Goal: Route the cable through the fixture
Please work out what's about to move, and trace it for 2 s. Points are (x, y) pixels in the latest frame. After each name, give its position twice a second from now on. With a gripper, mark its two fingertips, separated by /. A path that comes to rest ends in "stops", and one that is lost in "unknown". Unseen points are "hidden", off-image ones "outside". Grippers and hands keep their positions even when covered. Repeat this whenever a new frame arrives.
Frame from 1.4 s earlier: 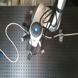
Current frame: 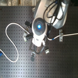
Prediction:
robot gripper: (41, 33)/(40, 35) (44, 33)/(43, 35) (43, 32)/(42, 34) (41, 32)/(41, 34) (41, 32)/(40, 34)

